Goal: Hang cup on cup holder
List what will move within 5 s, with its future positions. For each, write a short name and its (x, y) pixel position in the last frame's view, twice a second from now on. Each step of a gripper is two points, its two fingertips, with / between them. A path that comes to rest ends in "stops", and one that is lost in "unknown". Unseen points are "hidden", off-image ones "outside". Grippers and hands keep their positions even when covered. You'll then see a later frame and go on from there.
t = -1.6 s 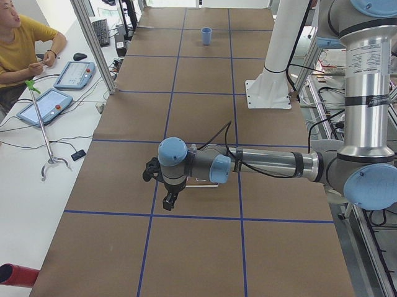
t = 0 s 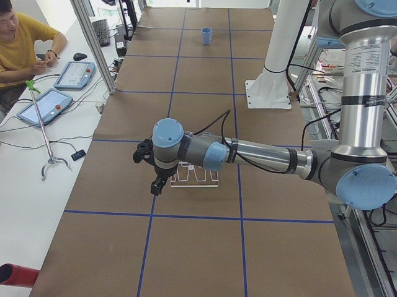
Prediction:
light blue cup: (207, 36) (207, 36) (207, 36) (206, 36) (206, 35) (205, 35) (195, 31) (185, 27) (183, 23) (187, 18) (198, 17)
robot's left gripper: (159, 192)/(171, 173) (156, 186)/(169, 169) (156, 186)/(169, 169) (156, 187)/(169, 169) (155, 186)/(169, 169) (156, 186)/(169, 169) (148, 174)/(163, 158) (141, 147)/(154, 130) (152, 113)/(161, 95) (171, 87)/(178, 69) (189, 64)/(193, 45)
robot's right gripper: (188, 5)/outside (192, 18)/(187, 13) (201, 25)/(197, 20) (206, 31)/(201, 27) (206, 33)/(205, 32) (203, 32)/(203, 32) (191, 28)/(190, 28) (181, 25)/(181, 25) (181, 20)/(181, 20) (187, 18)/(186, 18) (196, 20)/(196, 20)

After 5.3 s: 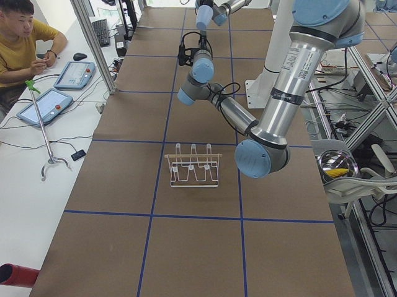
light blue cup: (204, 17) (212, 20) (220, 24) (222, 25) (221, 27) (221, 27) (222, 28) (222, 28) (222, 28) (222, 28) (215, 34)
robot's left gripper: (200, 55)/(202, 36) (210, 45)/(210, 27) (212, 42)/(212, 24) (213, 42)/(213, 25) (216, 43)/(215, 26) (217, 44)/(217, 27) (217, 44)/(217, 28) (218, 41)/(217, 29) (218, 41)/(218, 29) (218, 41)/(218, 29) (216, 44)/(216, 32)
robot's right gripper: (202, 21)/(202, 22) (211, 24)/(211, 25) (216, 30)/(216, 30) (218, 32)/(218, 33) (218, 33)/(217, 34) (217, 35)/(217, 36) (217, 36)/(217, 37) (217, 36)/(217, 36) (218, 28)/(211, 39) (211, 30)/(204, 41) (193, 30)/(189, 36)

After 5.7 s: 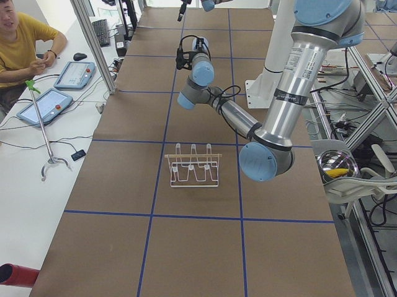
light blue cup: (200, 46) hidden hidden (164, 87) (166, 105) (168, 123) (173, 129) (178, 135) (179, 139) (176, 144) (173, 150)
robot's left gripper: (197, 56)/(198, 43) (183, 62)/(186, 48) (170, 74)/(175, 60) (163, 89)/(168, 76) (163, 109)/(169, 97) (163, 123)/(168, 111) (167, 131)/(172, 120) (174, 135)/(179, 125) (175, 137)/(180, 127) (170, 143)/(175, 133) (167, 151)/(172, 140)
robot's right gripper: (179, 23)/(178, 23) (180, 19)/(179, 16) (186, 14)/(183, 8) (189, 8)/(186, 3) (190, 8)/(187, 3) (192, 9)/(190, 3) (194, 6)/(193, 1) stops

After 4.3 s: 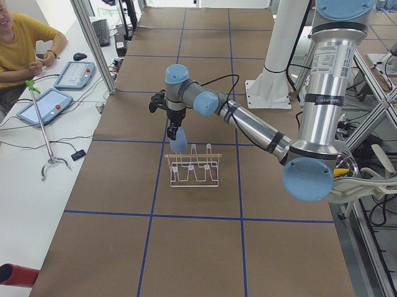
light blue cup: (178, 140) (173, 149) (174, 151) (175, 152) (176, 153) (177, 152) hidden hidden hidden (177, 152) (177, 152)
robot's left gripper: (173, 139)/(178, 129) (167, 148)/(172, 138) (169, 151)/(174, 141) (170, 153)/(176, 143) (168, 152)/(176, 138) (157, 151)/(166, 137) (144, 174)/(156, 158) (158, 208)/(169, 189) (178, 222)/(185, 200) stops

